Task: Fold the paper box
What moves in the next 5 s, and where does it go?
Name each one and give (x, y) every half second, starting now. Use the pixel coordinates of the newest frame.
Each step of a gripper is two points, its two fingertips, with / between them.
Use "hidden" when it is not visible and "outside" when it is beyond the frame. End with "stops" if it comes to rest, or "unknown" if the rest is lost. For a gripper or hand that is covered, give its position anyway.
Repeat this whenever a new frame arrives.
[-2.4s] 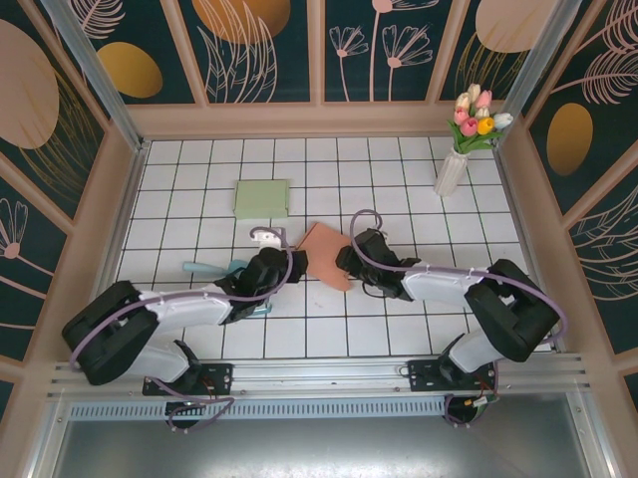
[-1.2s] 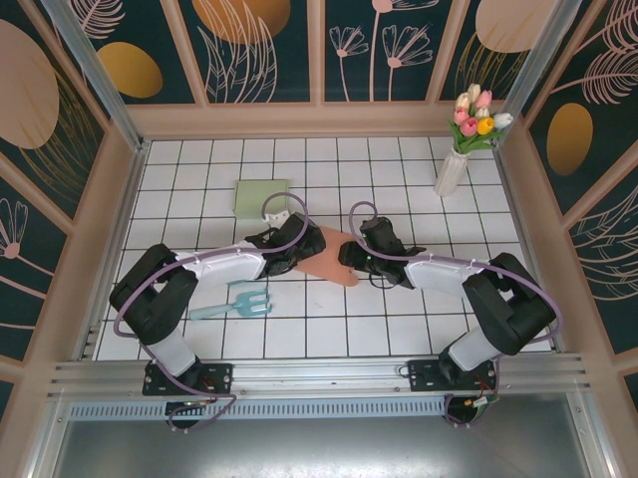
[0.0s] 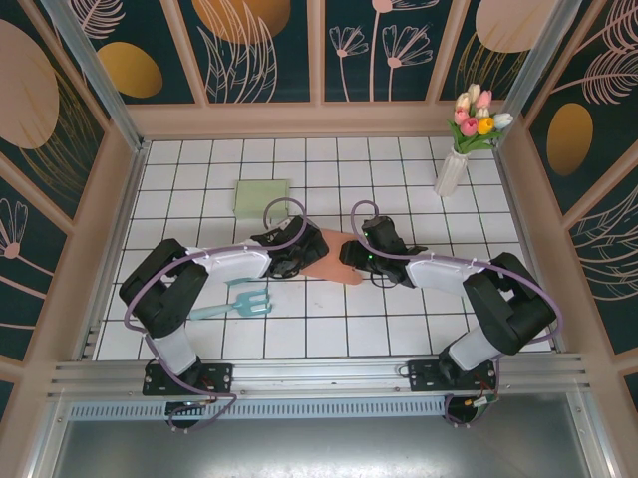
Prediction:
salmon pink paper box: (333, 255) (334, 254) (333, 253) (331, 252) (331, 252) (330, 252) (329, 251) (328, 250) (328, 248) (329, 245) (329, 242)
robot's right gripper: (345, 253)/(360, 257) (346, 252)/(361, 256) (349, 254)/(365, 258) (341, 271)/(357, 273) (344, 274)/(360, 277) (343, 274)/(353, 276) (345, 273)/(354, 274) (347, 272)/(353, 272) (353, 269)/(361, 269) (355, 259)/(363, 259) (355, 249)/(363, 250)

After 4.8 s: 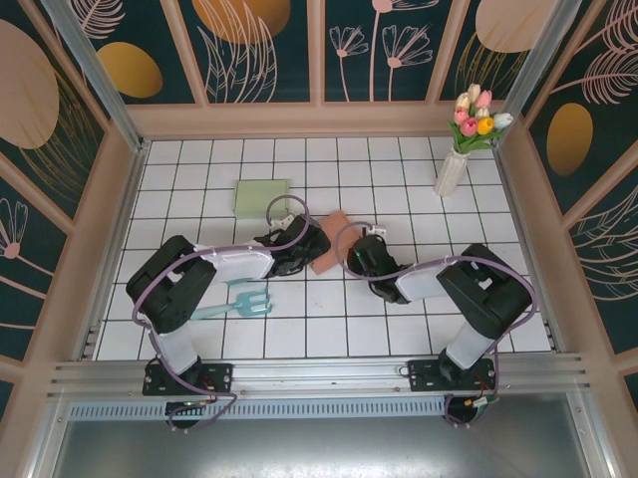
salmon pink paper box: (329, 243) (329, 241) (328, 241) (331, 243) (333, 245) (334, 245) (335, 245) (331, 243) (331, 243) (330, 244) (340, 235)
robot's left gripper: (301, 255)/(322, 243) (303, 247)/(327, 237) (309, 205)/(332, 201) (329, 215)/(347, 215) (329, 218)/(348, 218) (310, 229)/(329, 226) (310, 243)/(327, 239) (303, 234)/(323, 229) (285, 236)/(304, 229) (300, 257)/(318, 250) (312, 246)/(329, 238)
robot's right gripper: (354, 252)/(362, 253) (363, 245)/(369, 247) (364, 247)/(365, 248) (362, 241)/(363, 242) (362, 240)/(363, 241) (371, 257)/(372, 258) (340, 271)/(341, 271) (333, 268)/(335, 269) (359, 223)/(384, 229) (341, 222)/(365, 221) (345, 222)/(367, 221)

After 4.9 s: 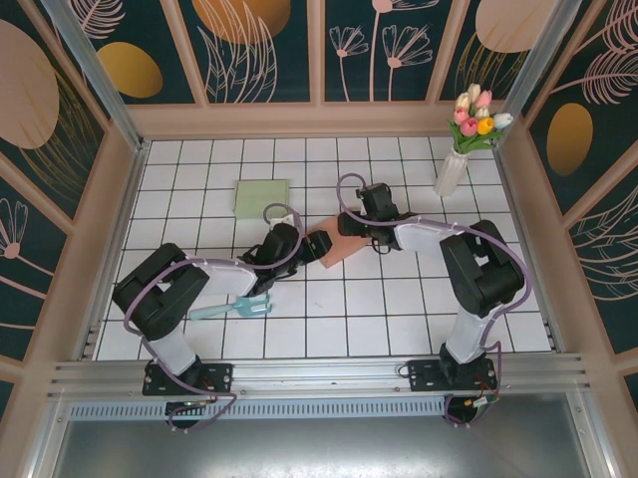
salmon pink paper box: (338, 238) (348, 221) (347, 199) stops
robot's left gripper: (310, 246)/(328, 239) (319, 223)/(339, 215) (318, 196)/(337, 188) (309, 192)/(337, 182) (272, 177)/(305, 169) (197, 218)/(235, 213) (145, 250)/(181, 233) (154, 232)/(189, 218) (161, 227)/(196, 216) stops
robot's right gripper: (344, 222)/(367, 221) (356, 211)/(374, 213) (357, 195)/(374, 199) (359, 188)/(381, 194) (387, 188)/(415, 196) (430, 217)/(466, 226) (441, 230)/(476, 241) (436, 223)/(471, 230) (431, 215)/(466, 220) stops

